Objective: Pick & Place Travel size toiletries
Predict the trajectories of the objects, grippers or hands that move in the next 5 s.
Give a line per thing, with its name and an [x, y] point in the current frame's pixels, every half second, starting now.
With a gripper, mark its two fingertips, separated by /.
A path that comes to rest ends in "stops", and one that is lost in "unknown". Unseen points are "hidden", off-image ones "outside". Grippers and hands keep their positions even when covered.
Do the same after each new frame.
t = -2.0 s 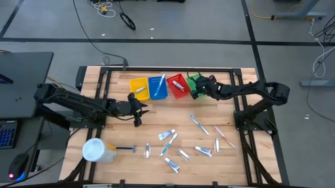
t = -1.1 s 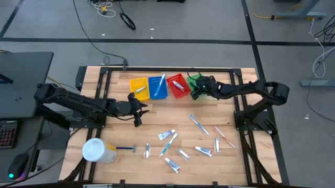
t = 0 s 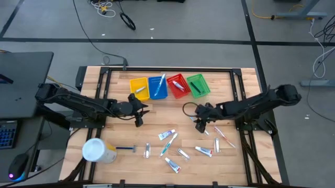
robot's left gripper: [148, 106]/[150, 111] [148, 106]/[150, 110] [148, 105]/[150, 109] [149, 113]/[150, 117] [149, 111]/[150, 116] [150, 130]/[152, 134] [145, 140]/[150, 146] [144, 147]/[149, 151] [145, 144]/[150, 148] [146, 142]/[148, 144] [146, 132]/[147, 133]
robot's right gripper: [194, 122]/[196, 117] [194, 124]/[197, 119] [195, 121]/[195, 120] [194, 123]/[196, 120] [193, 123]/[195, 119] [191, 123]/[193, 118] [189, 118]/[191, 113] [183, 116]/[185, 110] stops

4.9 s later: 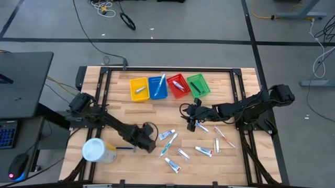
robot's left gripper: [147, 137]/[148, 137] [142, 106]/[143, 107] [143, 89]/[144, 90] [140, 91]/[141, 92] [139, 91]/[140, 92] [138, 90]/[140, 93] [140, 89]/[143, 92] [153, 111]/[155, 115] [153, 127]/[154, 132] [157, 132]/[157, 136] [156, 128]/[156, 132]
robot's right gripper: [181, 117]/[183, 111] [181, 117]/[183, 111] [181, 118]/[183, 112] [183, 121]/[185, 115] [182, 119]/[184, 113] [182, 122]/[183, 115] [182, 123]/[183, 116] [182, 129]/[183, 121] [180, 136]/[181, 128] [182, 142]/[182, 134] [180, 150]/[180, 143]

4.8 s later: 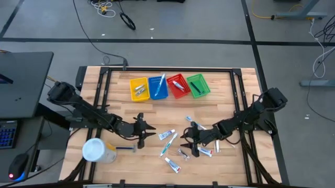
teal and white toothbrush: [169, 145] [169, 145] [169, 145] [169, 145] [169, 145] [169, 145] [169, 145] [169, 145] [169, 145] [168, 141] [164, 113]
robot's left gripper: [156, 130]/[156, 134] [156, 128]/[156, 132] [156, 130]/[156, 134] [156, 130]/[156, 134] [156, 130]/[156, 134] [152, 126]/[153, 130] [161, 136]/[161, 139] [169, 141]/[171, 147] [168, 141]/[170, 146] [168, 140]/[169, 141] [165, 108]/[166, 108]
robot's right gripper: [181, 146]/[181, 138] [180, 153]/[181, 146] [182, 152]/[183, 145] [182, 155]/[183, 148] [182, 154]/[183, 147] [182, 154]/[182, 147] [181, 146]/[182, 139] [189, 137]/[190, 130] stops

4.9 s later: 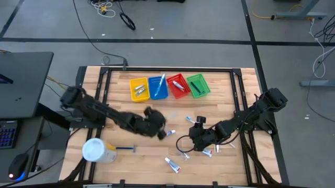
teal and white toothbrush: [165, 125] [159, 92] [157, 85] stops
robot's left gripper: [167, 118]/[167, 119] [160, 86]/[161, 86] [162, 80]/[163, 80] [160, 83]/[161, 83] [160, 83]/[164, 85] [157, 85]/[161, 88] [160, 110]/[162, 115] [158, 126]/[159, 131] [164, 131]/[164, 137] [166, 130]/[168, 138] [166, 130]/[167, 136]
robot's right gripper: [190, 136]/[190, 128] [189, 136]/[190, 129] [188, 136]/[189, 128] [188, 135]/[189, 128] [188, 135]/[189, 128] [196, 129]/[200, 123] [194, 133]/[197, 127] [197, 146]/[199, 139] [193, 145]/[195, 138] stops

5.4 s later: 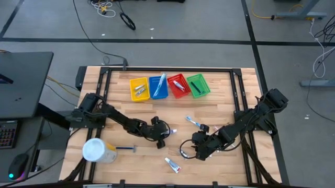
small toothpaste tube: [168, 133] [180, 109] [176, 81] [180, 88] stops
robot's left gripper: [168, 130]/[169, 134] [179, 107]/[181, 110] [176, 81]/[178, 84] [179, 87]/[181, 90] [179, 89]/[180, 92] [178, 87]/[179, 92] [179, 85]/[180, 91] [166, 97]/[167, 103] [162, 115]/[162, 122] [161, 120]/[161, 127] [161, 119]/[161, 126]
robot's right gripper: [192, 146]/[193, 139] [192, 146]/[193, 139] [192, 146]/[193, 139] [192, 146]/[193, 139] [192, 146]/[193, 139] [192, 146]/[193, 139] [192, 146]/[193, 139] [197, 138]/[199, 131] [196, 137]/[199, 130] [191, 142]/[193, 135] [205, 142]/[209, 137]

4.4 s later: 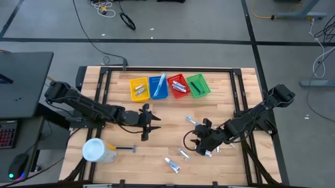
robot's left gripper: [161, 120]/[161, 127] [161, 119]/[161, 126] [161, 120]/[161, 127] [151, 131]/[150, 138] [133, 139]/[132, 145] [128, 144]/[128, 151] [128, 146]/[128, 152] [129, 144]/[129, 150] [133, 140]/[133, 141] [135, 140]/[135, 140] [135, 140]/[136, 146]
robot's right gripper: [191, 140]/[193, 133] [202, 143]/[205, 137] [207, 144]/[210, 139] [200, 145]/[202, 138] [198, 144]/[200, 137] stops

